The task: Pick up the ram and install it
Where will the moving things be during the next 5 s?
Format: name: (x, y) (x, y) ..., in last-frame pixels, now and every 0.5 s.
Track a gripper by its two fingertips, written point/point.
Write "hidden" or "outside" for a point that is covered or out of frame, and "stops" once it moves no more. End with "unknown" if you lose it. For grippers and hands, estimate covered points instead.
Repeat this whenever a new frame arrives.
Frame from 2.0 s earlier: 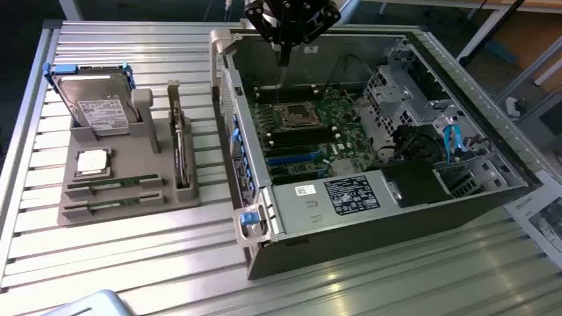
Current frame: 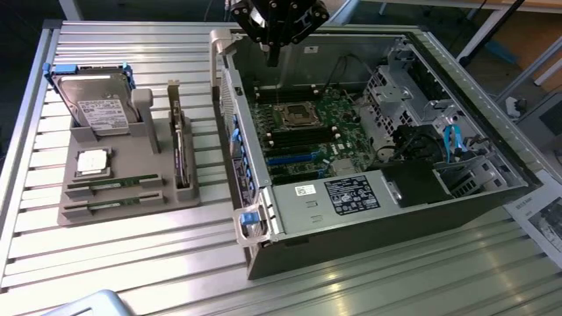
gripper: (252, 93)/(252, 93) (243, 93)/(243, 93) (233, 92)/(233, 92) (223, 92)/(223, 92) (217, 92)/(217, 92) (210, 92)/(210, 91) (202, 91)/(202, 91) (194, 91)/(194, 91) (187, 91)/(186, 91) (180, 90)/(179, 90) (173, 90)/(173, 90)

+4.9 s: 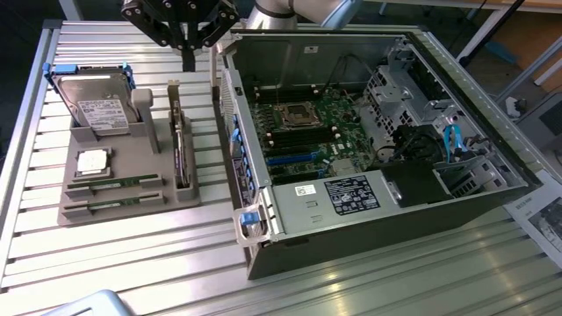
gripper: (174, 90)/(174, 90) (166, 90)/(166, 90) (158, 90)/(157, 90) (149, 89)/(149, 89) (137, 89)/(137, 89) (130, 89)/(130, 89) (123, 89)/(123, 89) (116, 88)/(115, 88) stops

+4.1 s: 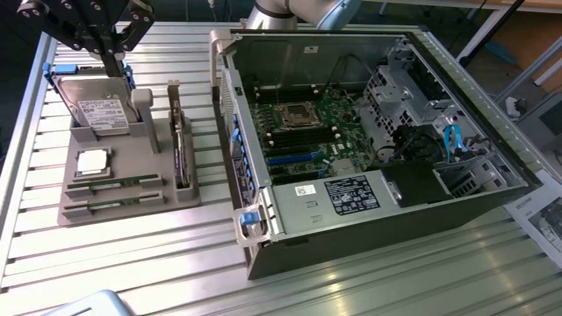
gripper: (114, 88)/(114, 88) (114, 88)/(114, 88) (114, 89)/(114, 89) (115, 92)/(115, 92) (115, 94)/(115, 94) (115, 94)/(115, 94) (114, 96)/(113, 96) (112, 98)/(112, 98) (111, 100)/(111, 100) (109, 102)/(109, 102) (107, 105)/(107, 105)

